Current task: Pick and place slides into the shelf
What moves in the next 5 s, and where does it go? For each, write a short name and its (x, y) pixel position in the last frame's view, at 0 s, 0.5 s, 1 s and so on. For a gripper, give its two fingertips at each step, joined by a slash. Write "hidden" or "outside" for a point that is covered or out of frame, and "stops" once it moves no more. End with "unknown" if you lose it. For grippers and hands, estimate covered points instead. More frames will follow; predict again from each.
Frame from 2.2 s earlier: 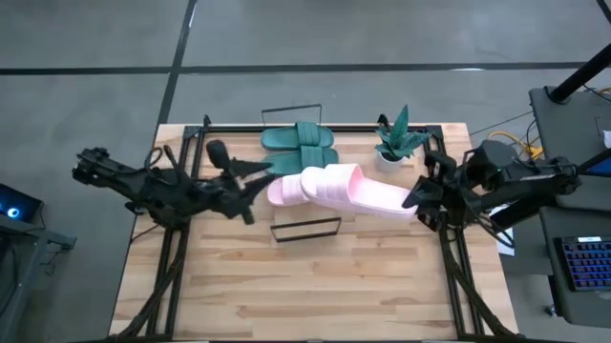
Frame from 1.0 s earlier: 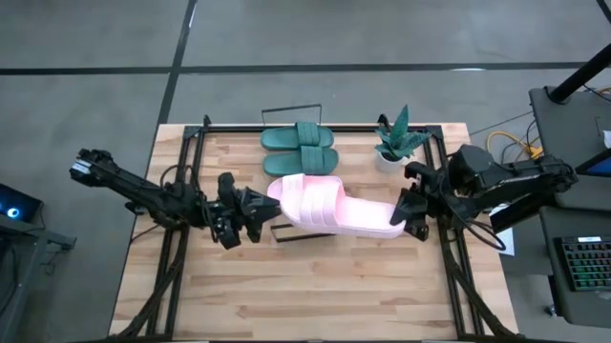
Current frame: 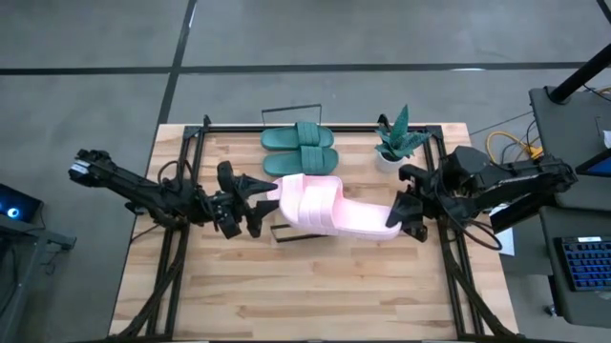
pink slide sandal: (340, 210) (342, 224) (339, 224) (338, 219) (327, 206) (319, 199) (319, 214) (321, 221) (326, 218) (326, 214) (323, 203)
robot's left gripper: (275, 184)/(282, 197) (278, 194)/(284, 209) (290, 205)/(293, 219) (302, 212)/(303, 215) (288, 196)/(288, 197) (286, 199)/(286, 200) (287, 214)/(287, 214) (288, 218)/(288, 219) (294, 215)/(294, 216) (295, 210)/(295, 210) (287, 194)/(288, 200)
robot's right gripper: (388, 232)/(387, 229) (391, 237)/(390, 234) (388, 237)/(387, 234) (386, 233)/(385, 230) (372, 212)/(370, 196) (380, 191)/(381, 176) (355, 194)/(350, 183) (338, 209)/(331, 200) (325, 219)/(317, 211) (315, 218)/(312, 215) (311, 199)/(311, 199)

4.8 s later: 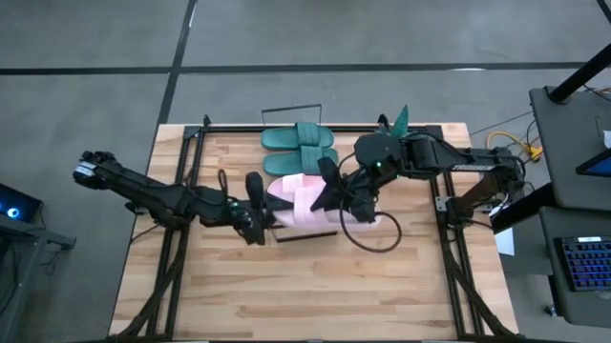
pink slide sandal: (326, 209) (320, 193) (315, 193) (312, 199) (310, 205) (307, 210) (306, 217) (303, 221) stops
robot's left gripper: (295, 204)/(295, 207) (269, 198)/(269, 206) (258, 200)/(258, 209) (254, 191)/(255, 199) (252, 183)/(254, 191) (251, 182)/(253, 190) (252, 183)/(254, 191) (254, 185)/(256, 192) (259, 189)/(261, 196) (259, 188)/(260, 194) (263, 164)/(263, 164)
robot's right gripper: (312, 212)/(312, 212) (311, 189)/(311, 189) (302, 193)/(302, 193) (303, 206)/(303, 206) (297, 208)/(297, 208) (295, 211)/(294, 211) (301, 217)/(294, 215) (299, 214)/(290, 209) (300, 201)/(291, 196) (301, 158)/(297, 147) (342, 144)/(343, 134)

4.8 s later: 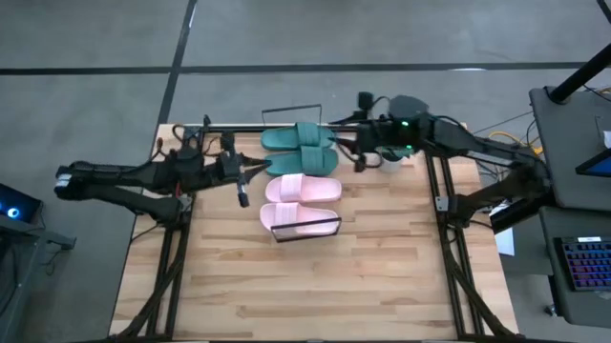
robot's left gripper: (270, 163)/(270, 163) (247, 175)/(247, 175) (236, 190)/(236, 190) (239, 193)/(239, 193) (237, 199)/(237, 199) (241, 205)/(241, 205) stops
robot's right gripper: (324, 138)/(325, 127) (360, 152)/(362, 145) (367, 174)/(368, 170) (384, 187)/(384, 187) stops

